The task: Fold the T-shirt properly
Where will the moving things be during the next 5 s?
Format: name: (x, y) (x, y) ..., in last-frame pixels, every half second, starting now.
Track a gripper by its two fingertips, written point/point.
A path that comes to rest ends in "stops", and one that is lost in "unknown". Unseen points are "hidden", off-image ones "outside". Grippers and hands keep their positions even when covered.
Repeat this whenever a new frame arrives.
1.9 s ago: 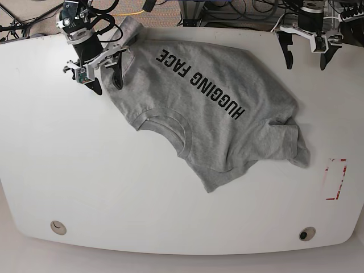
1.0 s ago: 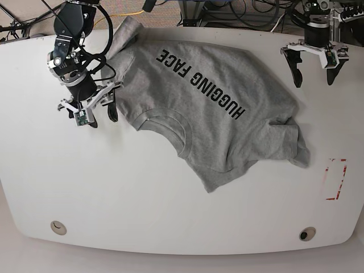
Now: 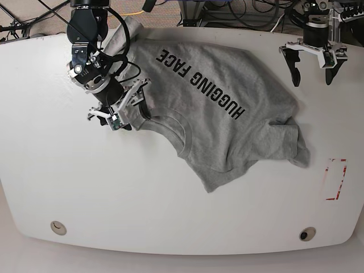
grey printed T-shirt: (208, 104) (208, 104) (208, 104) (208, 104) (208, 104) (203, 111) (196, 120) (191, 125) (189, 125) stops
robot's left gripper: (328, 85)/(300, 86) (328, 85)/(300, 86) (329, 90)/(300, 91) (329, 90)/(300, 91) (342, 99)/(316, 104) (350, 122)/(325, 131) (335, 131)/(310, 137) (317, 142)/(294, 149) (304, 153)/(284, 162) (298, 155)/(285, 162) (292, 156)/(292, 156)
robot's right gripper: (146, 120)/(129, 129) (153, 138)/(137, 146) (136, 127)/(121, 133) (138, 119)/(124, 123) (139, 122)/(138, 123) (131, 133)/(130, 134) (119, 162)/(117, 162) (116, 167)/(114, 168) (115, 167)/(113, 168) (108, 168)/(106, 169) (108, 168)/(106, 169)

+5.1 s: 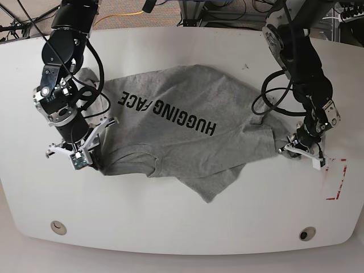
grey printed T-shirt: (185, 127) (184, 160) (190, 203) (189, 189) (212, 137) (212, 110) (214, 102) (216, 97) (219, 92) stops
robot's left gripper: (295, 156)/(295, 156) (318, 183)/(317, 183) (359, 227)/(358, 227) (362, 181)/(361, 181) (346, 109)/(346, 109) (342, 83)/(341, 83) (347, 77)/(347, 77) stops
robot's right gripper: (101, 168)/(99, 169) (81, 213)/(79, 214) outside (42, 230)/(40, 230) (52, 145)/(51, 145) (66, 89)/(65, 88) (72, 63)/(70, 63) (89, 61)/(66, 60) (116, 79)/(97, 84) (130, 99)/(112, 106) (144, 111)/(126, 119)

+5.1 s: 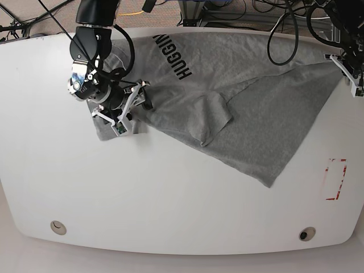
grey printed T-shirt: (219, 92) (219, 92) (220, 92) (220, 92) (214, 124) (205, 176) (196, 229) (213, 230) (185, 185) (180, 148) (179, 136)
robot's left gripper: (347, 77)/(346, 77) (347, 78)/(347, 78) (343, 82)/(342, 82) (342, 86)/(342, 86) (330, 130)/(330, 130) (328, 210)/(328, 210) outside (359, 263)/(358, 263) (316, 185)/(315, 185) (293, 108)/(292, 108) (294, 98)/(294, 98)
robot's right gripper: (148, 110)/(131, 118) (155, 105)/(138, 114) (153, 106)/(141, 112) (141, 110)/(140, 110) (104, 139)/(103, 140) (64, 204)/(64, 205) outside (46, 272)/outside (62, 175)/(61, 175) (66, 110)/(66, 110) (70, 88)/(70, 89)

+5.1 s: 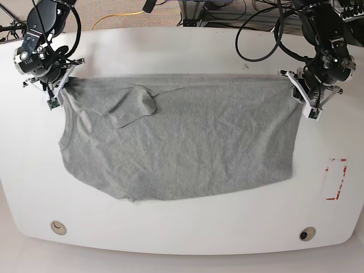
robot's left gripper: (296, 100)/(296, 100) (296, 100)/(296, 100) (299, 100)/(298, 100) (299, 101)/(298, 101) (299, 101)/(298, 101) (294, 126)/(294, 125) (292, 137)/(291, 136) (286, 144)/(286, 144) (305, 151)/(285, 143) (316, 140)/(294, 131) (325, 146)/(302, 139)
robot's right gripper: (66, 87)/(66, 87) (85, 77)/(66, 81) (117, 100)/(98, 106) (126, 97)/(109, 104) (111, 100)/(110, 100) (100, 103)/(99, 103) (98, 126)/(97, 126) (100, 133)/(100, 133) (101, 133)/(83, 138) (73, 104)/(49, 107) (83, 88)/(62, 88)

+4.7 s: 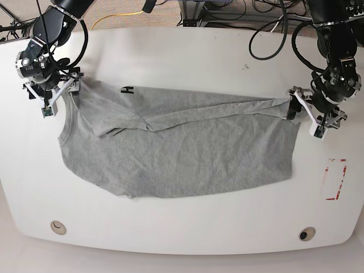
grey printed T-shirt: (175, 139) (175, 139) (175, 139) (175, 139) (175, 139) (175, 139) (174, 139) (176, 139) (187, 138) stops
robot's left gripper: (312, 132)/(290, 123) (327, 148)/(304, 140) (323, 101)/(307, 94) (303, 109)/(299, 107) (311, 139)/(308, 139) (329, 133)/(313, 129) (294, 123)/(280, 116) (294, 142)/(280, 139) (326, 159)/(311, 155) (319, 133)/(305, 128) (319, 134)/(305, 133)
robot's right gripper: (75, 94)/(52, 97) (84, 88)/(63, 89) (85, 89)/(64, 89) (85, 89)/(64, 89) (86, 87)/(66, 87) (87, 89)/(66, 88) (86, 90)/(65, 90) (85, 90)/(64, 89) (86, 90)/(65, 90) (87, 89)/(66, 88) (95, 89)/(75, 89)

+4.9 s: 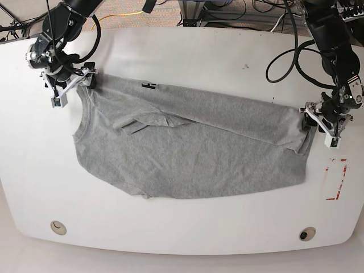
grey printed T-shirt: (187, 138) (188, 138) (189, 112) (189, 92) (189, 86) stops
robot's left gripper: (320, 136)/(306, 134) (313, 129)/(309, 129) (311, 100)/(310, 99) (315, 65)/(313, 64) (322, 62)/(306, 55) (321, 75)/(303, 68) (322, 75)/(304, 68) (323, 81)/(305, 74) (323, 81)/(305, 74) (319, 81)/(302, 74) (319, 80)/(301, 73)
robot's right gripper: (92, 88)/(71, 87) (94, 90)/(81, 90) (80, 74)/(78, 74) (78, 47)/(76, 48) (83, 45)/(61, 47) (96, 70)/(74, 75) (131, 79)/(109, 91) (138, 71)/(117, 83) (130, 79)/(127, 80) (129, 89)/(128, 89) (138, 99)/(131, 103)

